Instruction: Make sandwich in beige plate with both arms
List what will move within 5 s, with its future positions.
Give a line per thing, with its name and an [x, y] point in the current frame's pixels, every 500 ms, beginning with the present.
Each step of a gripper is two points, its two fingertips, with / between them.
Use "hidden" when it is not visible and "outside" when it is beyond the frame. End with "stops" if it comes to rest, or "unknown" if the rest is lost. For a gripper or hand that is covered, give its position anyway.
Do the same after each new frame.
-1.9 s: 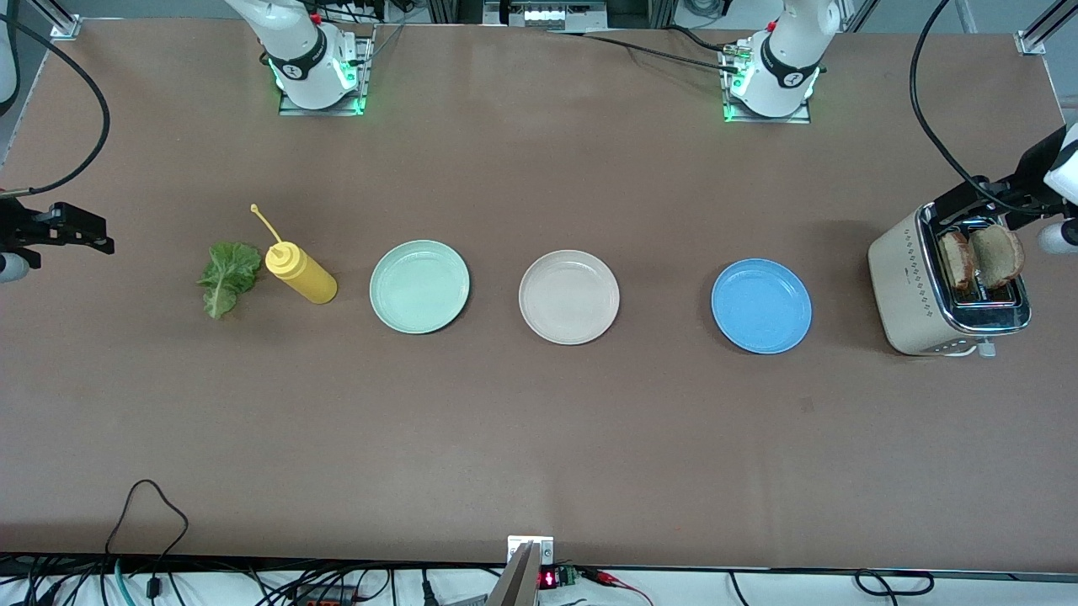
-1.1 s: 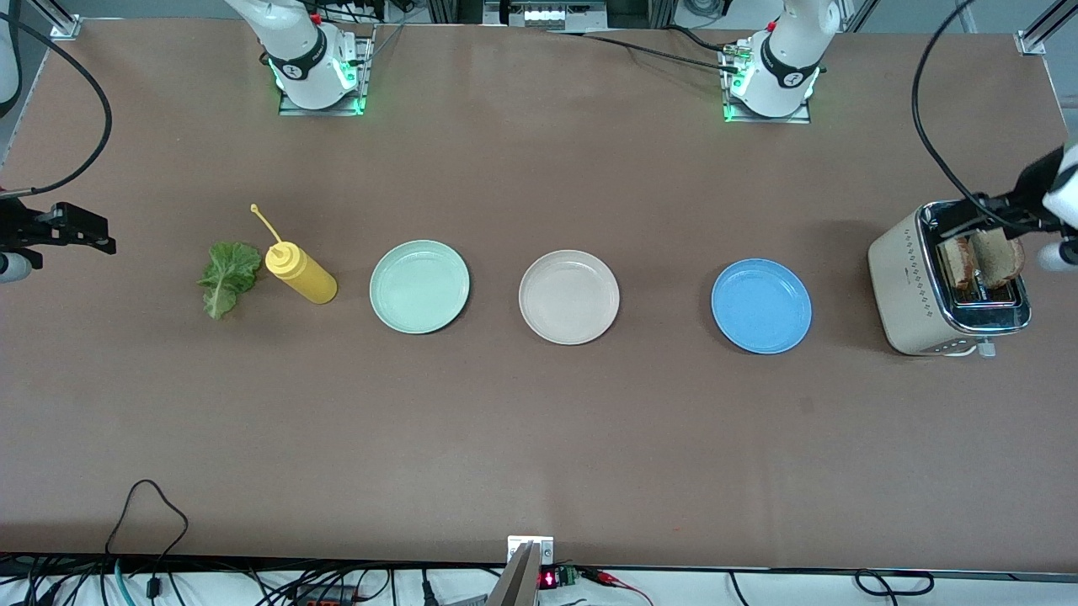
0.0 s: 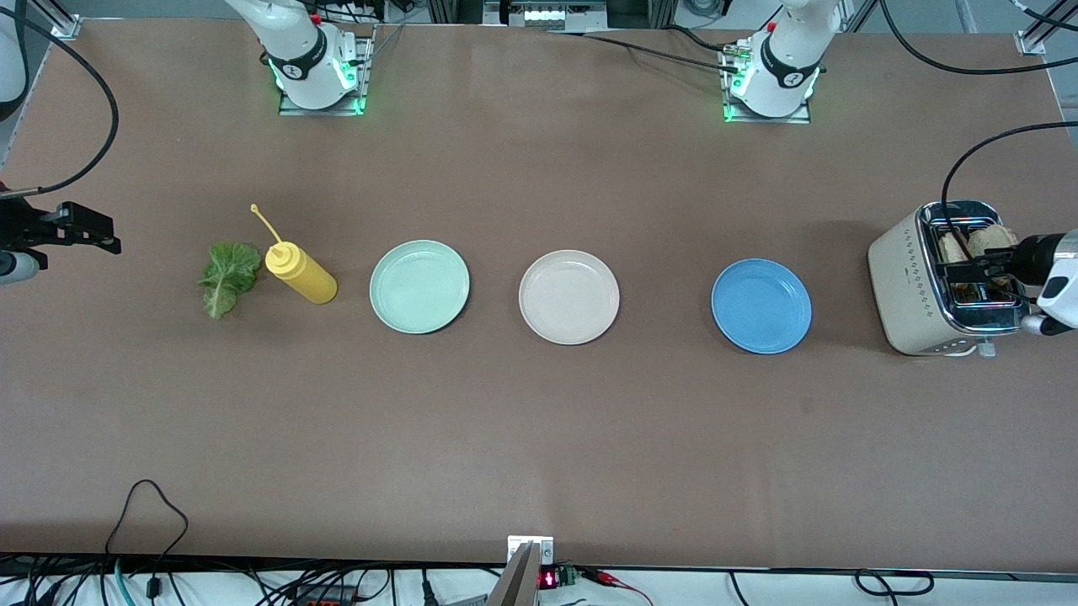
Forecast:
bread slice: [955, 263] [955, 263] [955, 263] [951, 260] [915, 245] [800, 250] [641, 273] [567, 280] [548, 275] [551, 282] [557, 290]
robot's left gripper: [939, 269]/[984, 256] [936, 262]/[963, 255] [948, 258]/[960, 255] [974, 261]/[979, 260] [1001, 234]/[1007, 233] [826, 224]/[830, 225] [620, 249]/[624, 250] [569, 275]/[573, 275] [548, 260]/[551, 260] [562, 273]/[566, 274] [564, 283]/[584, 286]

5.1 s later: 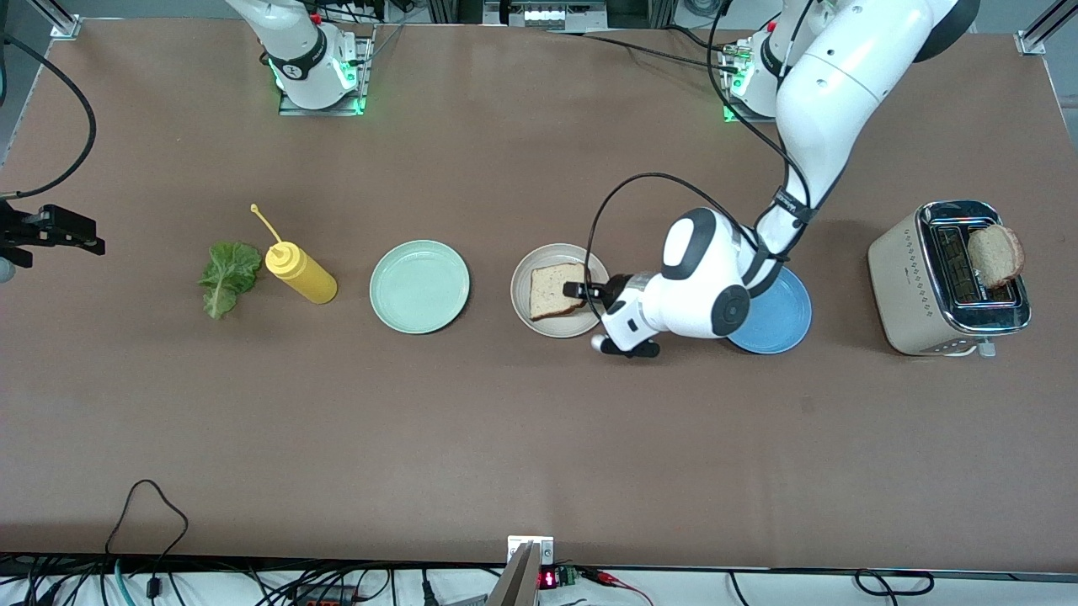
robot's left gripper: [563, 287]/[587, 291] [615, 315]/[657, 322] [745, 346]/[791, 348] [855, 339]/[914, 338] [941, 301]/[1008, 295] [920, 266]/[986, 261] stops
robot's right gripper: [33, 260]/[100, 249] [34, 261]/[101, 249] [38, 261]/[103, 250] [40, 262]/[105, 250] [61, 266]/[121, 255] [91, 254]/[143, 243] [129, 269]/[169, 239] [191, 281]/[211, 240] [244, 282]/[254, 239] [265, 286]/[276, 243] [281, 282]/[291, 239]

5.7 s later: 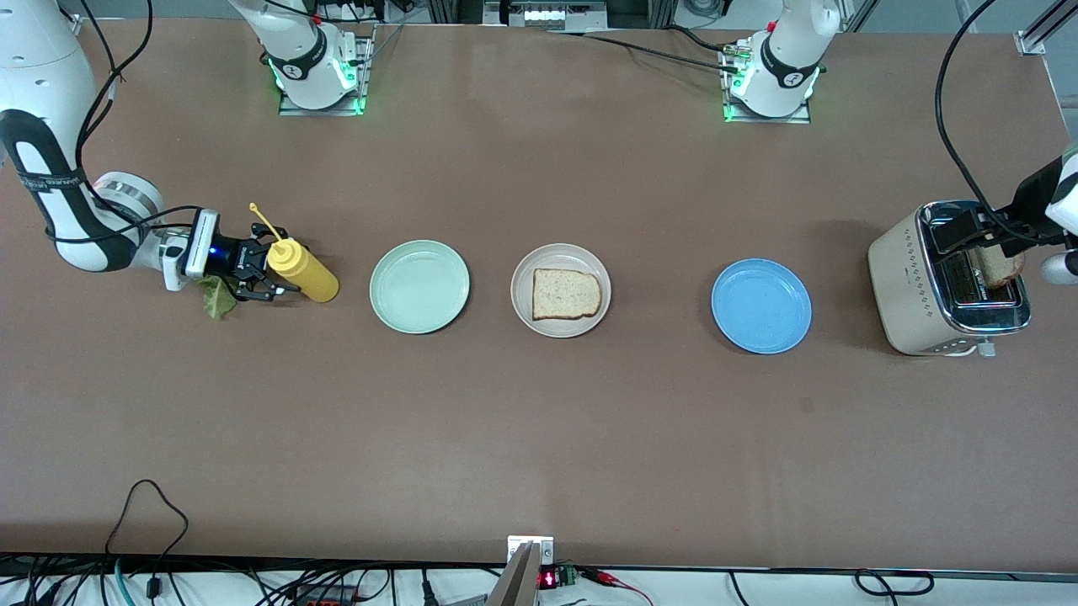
yellow mustard bottle: [303, 271] [312, 276] [322, 280] [372, 260] [431, 235] [461, 242] [491, 263] [494, 268] [446, 273] [357, 272] [317, 267]
robot's right gripper: [301, 287]/[309, 249] [310, 286]/[315, 257] [321, 299]/[326, 273] [346, 279]/[355, 251] [411, 248]/[424, 223] [465, 240]/[473, 218] [488, 274]/[496, 252] [491, 278]/[499, 256] [433, 284]/[443, 260] [337, 289]/[344, 262] [300, 278]/[304, 252]

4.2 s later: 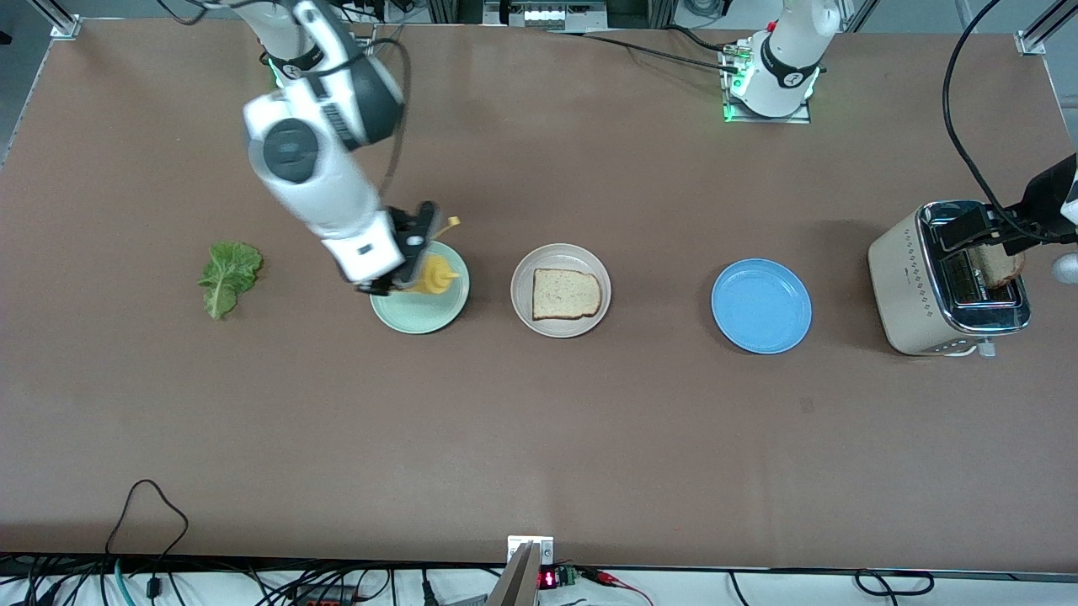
yellow mustard bottle: [421, 274] [326, 270] [310, 265] [300, 261] stops
robot's right gripper: [396, 287]/[405, 261] [317, 285]/[323, 257] [290, 276]/[294, 251] [303, 273]/[306, 249] [305, 273]/[309, 251] [286, 284]/[294, 242] [248, 280]/[258, 239] [195, 298]/[216, 259] [180, 306]/[212, 283] [174, 297]/[217, 295] [186, 295]/[231, 301]

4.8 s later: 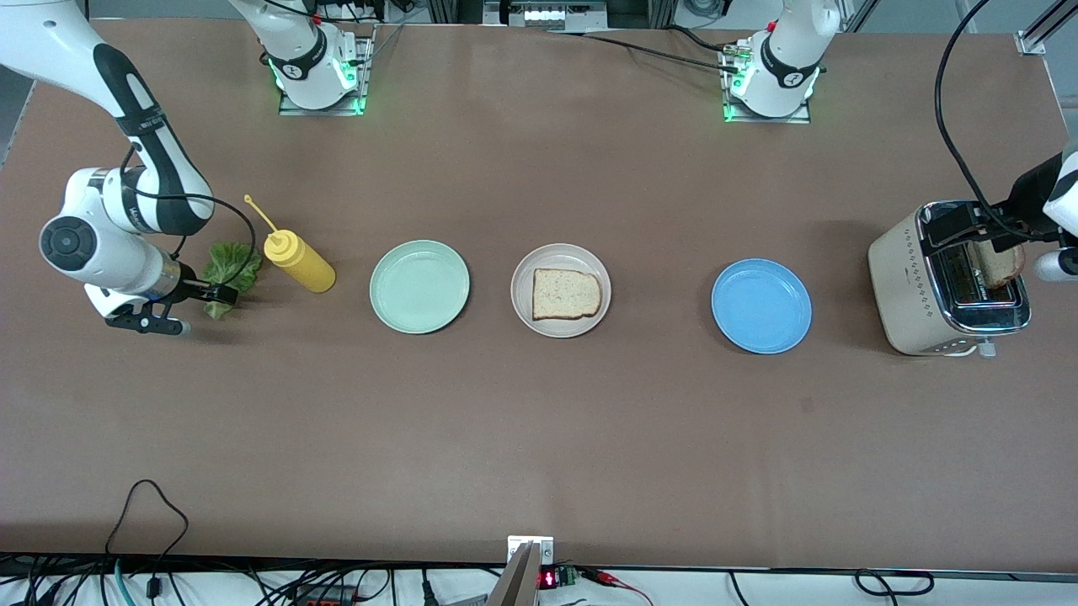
green lettuce leaf: [229, 276] [229, 275] [228, 275] [217, 274] [184, 254] [228, 235] [271, 215] [399, 236] [522, 260] [569, 279] [574, 293]
robot's right gripper: [186, 294]/[230, 300] [192, 298]/[233, 303] [212, 303]/[219, 303] [200, 307]/[202, 307] [167, 284]/[169, 284] [157, 256]/[159, 255] [247, 252]/[249, 252] [376, 262]/[377, 263] [489, 277]/[490, 279] [537, 291]/[538, 292] [541, 303]/[541, 304]

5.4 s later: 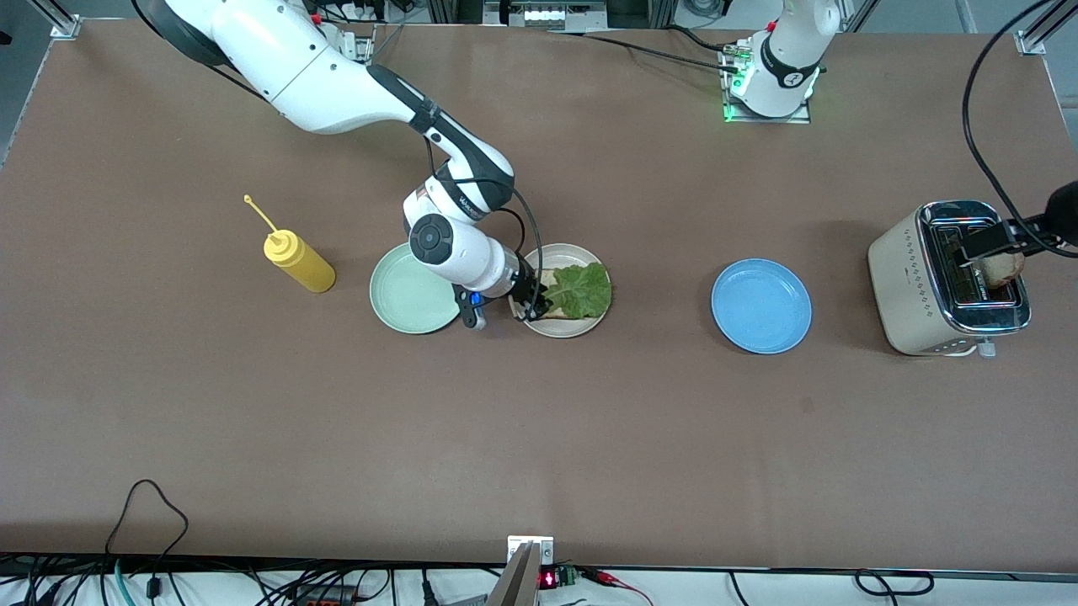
bread slice: [995, 258] [995, 258] [995, 258] [995, 258] [997, 255] [1020, 226] [1031, 203] [891, 220] [710, 248] [626, 262] [584, 273]
robot's left gripper: [957, 260]/[1020, 251] [1007, 289]/[1057, 269] [1017, 273]/[1061, 258] [992, 267]/[1033, 253] [990, 262]/[1005, 257] [1012, 243]/[1018, 240] [1071, 193]/outside [893, 210]/[897, 213] [723, 245]/[725, 247] [613, 256]/[616, 258] [597, 276]/[599, 277]
robot's right gripper: [544, 292]/[548, 305] [496, 287]/[516, 326] [368, 270]/[403, 302] [233, 241]/[282, 251] [126, 230]/[187, 231] [95, 225]/[160, 220] [92, 230]/[157, 224] [93, 220]/[158, 214] stops

